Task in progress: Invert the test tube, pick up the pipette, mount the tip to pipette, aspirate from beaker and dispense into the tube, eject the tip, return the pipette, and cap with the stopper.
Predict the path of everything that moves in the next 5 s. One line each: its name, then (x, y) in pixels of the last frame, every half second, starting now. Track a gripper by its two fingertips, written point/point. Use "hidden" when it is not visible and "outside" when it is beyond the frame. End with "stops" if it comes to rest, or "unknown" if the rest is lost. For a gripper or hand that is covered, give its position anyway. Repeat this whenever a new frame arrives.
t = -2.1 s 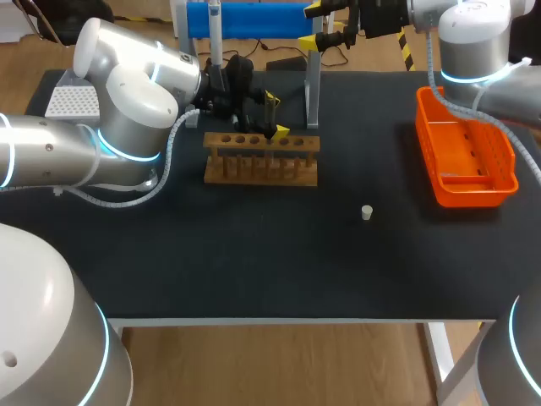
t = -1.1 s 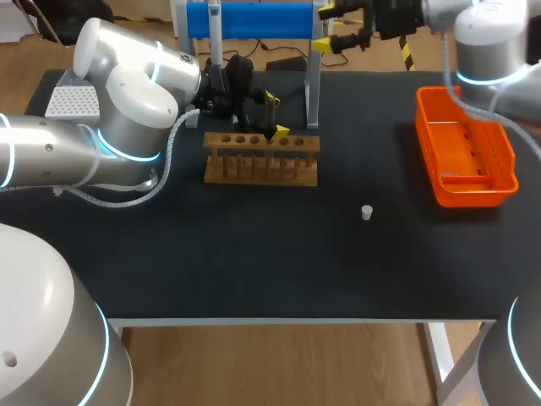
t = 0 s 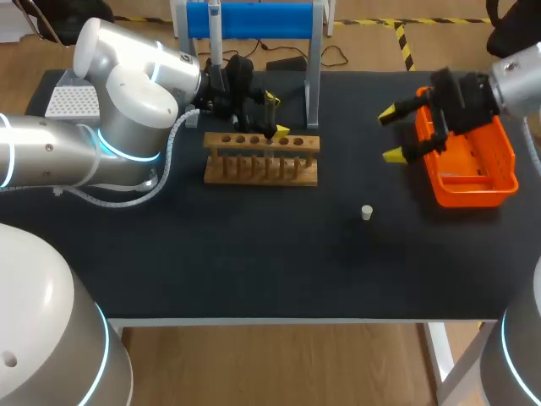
robot's right gripper: (381, 158)/(376, 125) (373, 169)/(369, 137) (373, 169)/(369, 137) (376, 174)/(371, 142) (385, 199)/(382, 166) (384, 210)/(385, 178) (373, 217)/(378, 192) (365, 223)/(371, 200) (360, 221)/(365, 204) stops

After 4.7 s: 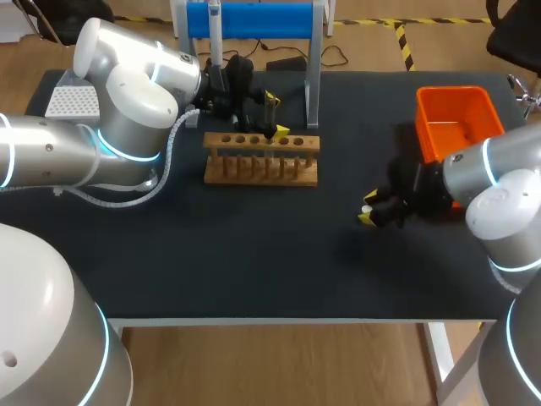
small white stopper: (367, 212) (366, 213) (365, 211) (362, 186) (363, 140) (352, 130) (340, 119) (324, 109) (302, 101) (283, 94) (277, 94)
robot's right gripper: (359, 219)/(363, 205) (359, 219)/(362, 209) (360, 215)/(362, 209) (356, 190)/(357, 184) (359, 145)/(358, 138) (362, 134)/(360, 128) (355, 128)/(353, 122) (311, 106)/(310, 100) (289, 97)/(287, 91) (277, 96)/(276, 91) (270, 95)/(269, 89)

